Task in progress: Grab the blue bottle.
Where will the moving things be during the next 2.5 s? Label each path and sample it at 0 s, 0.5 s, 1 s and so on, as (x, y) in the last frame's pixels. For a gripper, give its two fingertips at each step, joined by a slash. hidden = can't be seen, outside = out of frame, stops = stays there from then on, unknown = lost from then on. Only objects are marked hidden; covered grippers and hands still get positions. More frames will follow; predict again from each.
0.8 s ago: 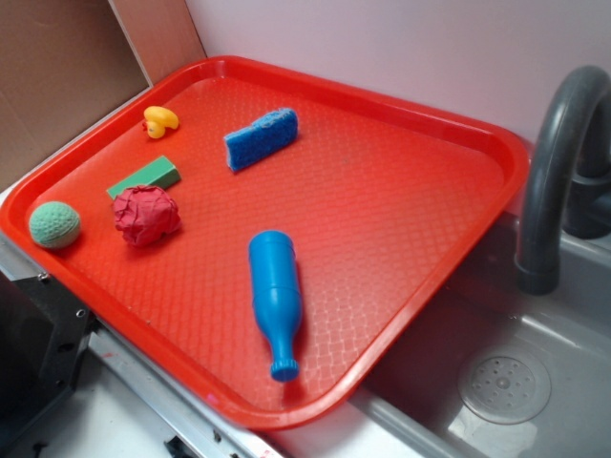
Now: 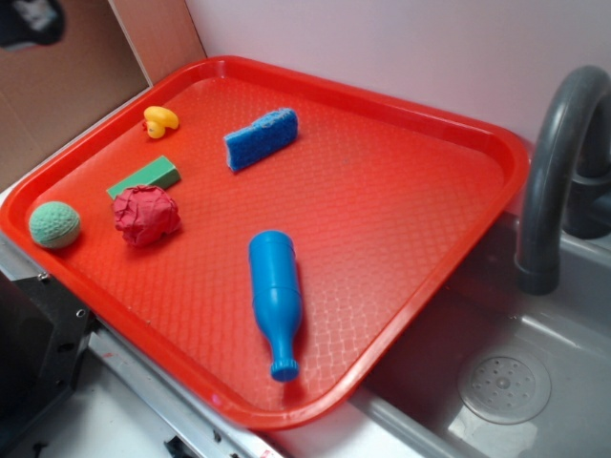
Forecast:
blue plastic bottle: (275, 299) (275, 299) (275, 299) (282, 299) (273, 289) (243, 269)
robot's right gripper: outside/(41, 36) (104, 133)/(188, 103) (198, 206)/(283, 182) (245, 274)/(326, 263) (280, 285)/(345, 276) (237, 215)/(301, 203)

